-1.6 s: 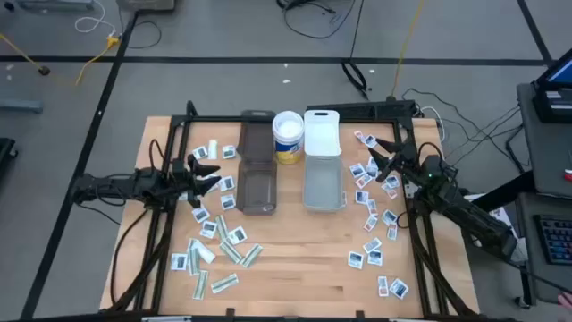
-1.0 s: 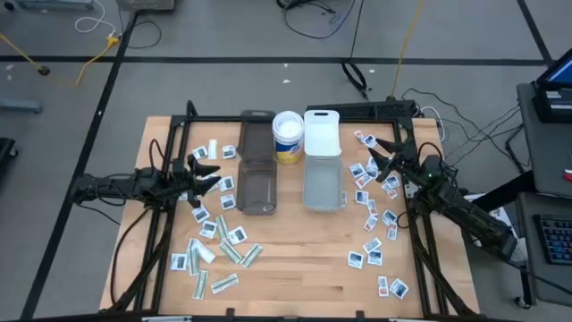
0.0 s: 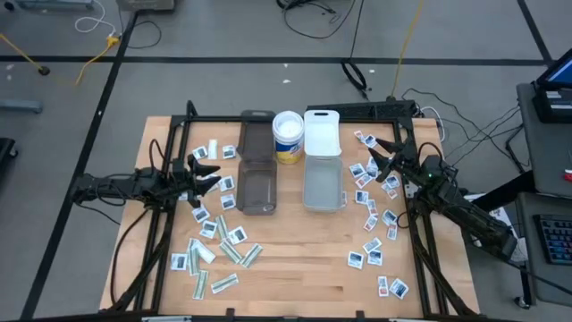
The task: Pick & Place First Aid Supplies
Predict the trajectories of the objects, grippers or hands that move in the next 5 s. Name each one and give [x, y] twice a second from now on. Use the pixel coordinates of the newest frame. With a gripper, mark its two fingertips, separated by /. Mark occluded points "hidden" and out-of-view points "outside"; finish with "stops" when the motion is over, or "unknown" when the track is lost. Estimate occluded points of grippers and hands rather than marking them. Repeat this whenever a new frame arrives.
robot's right gripper: [370, 148]/[377, 141] [371, 148]/[377, 140] [390, 120]/[398, 118] [380, 114]/[388, 116] [390, 142]/[401, 144] [380, 153]/[391, 153] [387, 142]/[399, 142] [379, 156]/[390, 157] [371, 161]/[381, 164] stops

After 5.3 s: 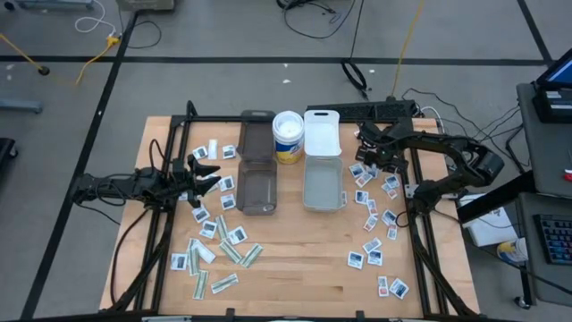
white square wipe packet: [372, 170] [372, 170] [372, 170] [373, 171] [374, 168] [375, 161] hidden [332, 170] [327, 185] [322, 190] [316, 191]
robot's right gripper: [370, 164]/[380, 167] [366, 163]/[375, 169] [369, 160]/[376, 168] [372, 163]/[375, 165] [374, 162]/[374, 162] [379, 153]/[379, 153] [359, 151]/[359, 151] [330, 157]/[330, 157] [320, 178]/[320, 178] [315, 188]/[317, 186] [315, 187]/[322, 182]

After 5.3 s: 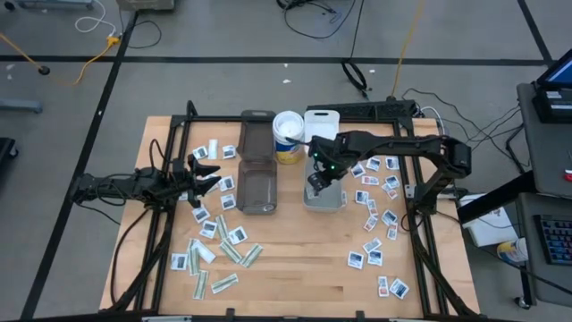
white square wipe packet: [374, 164] [374, 164] [374, 164] [374, 164] [374, 164] [374, 164] [374, 164] [376, 164] [377, 155] [373, 157] [345, 167]
robot's right gripper: [319, 181]/[326, 176] [335, 167]/[343, 164] [353, 151]/[361, 150] [371, 150]/[380, 151] [375, 150]/[385, 152] [371, 159]/[380, 161] [372, 162]/[377, 163] [375, 161]/[376, 161] [380, 153]/[380, 153] [374, 158]/[374, 158] [347, 165]/[347, 165]

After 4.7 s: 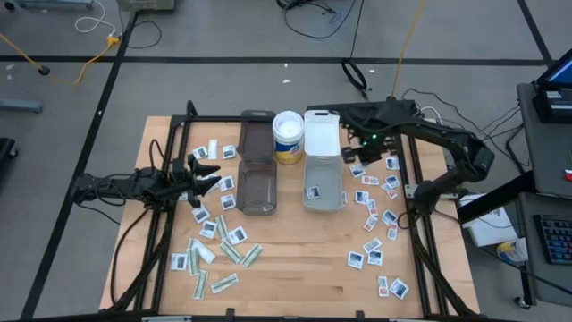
white square wipe packet: [362, 160] [334, 171] hidden hidden hidden hidden [327, 192] stops
robot's right gripper: [363, 162]/[364, 162] [335, 166]/[335, 166] [328, 172]/[328, 172] [328, 186]/[328, 186] [323, 191]/[328, 187] [325, 190]/[329, 183] [334, 176]/[338, 169] [351, 152]/[355, 145] [367, 133]/[372, 127] [369, 131]/[375, 126] [371, 138]/[376, 133]

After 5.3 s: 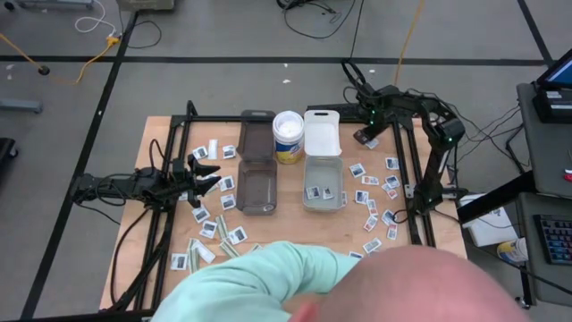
white square wipe packet: [371, 142] [373, 143] [378, 140] [380, 136] [371, 145] [357, 163] [341, 186] [333, 197] hidden hidden [318, 198]
robot's right gripper: [369, 139]/[375, 134] [373, 140]/[374, 139] [379, 136]/[379, 136] [382, 130]/[382, 130] [373, 137]/[373, 137] [356, 155]/[356, 155] [337, 179]/[337, 179] [323, 187]/[323, 187] [317, 191]/[317, 191] [314, 195]/[317, 186] [315, 186]/[322, 178]

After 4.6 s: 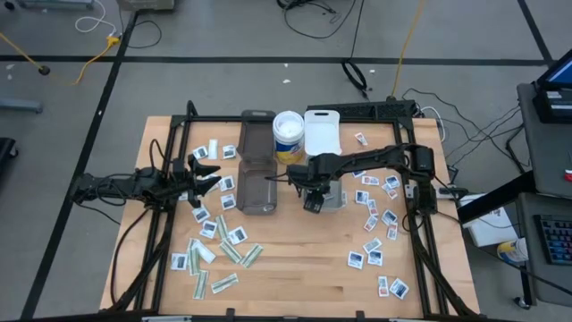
robot's right gripper: [314, 196]/[317, 185] [317, 183]/[324, 176] [322, 177]/[331, 172] [345, 169]/[353, 165] [361, 163]/[369, 159] [360, 166]/[368, 163] [354, 169]/[362, 166] [357, 168]/[358, 168] [360, 164]/[360, 164] [361, 159]/[362, 159] [352, 163]/[352, 163]

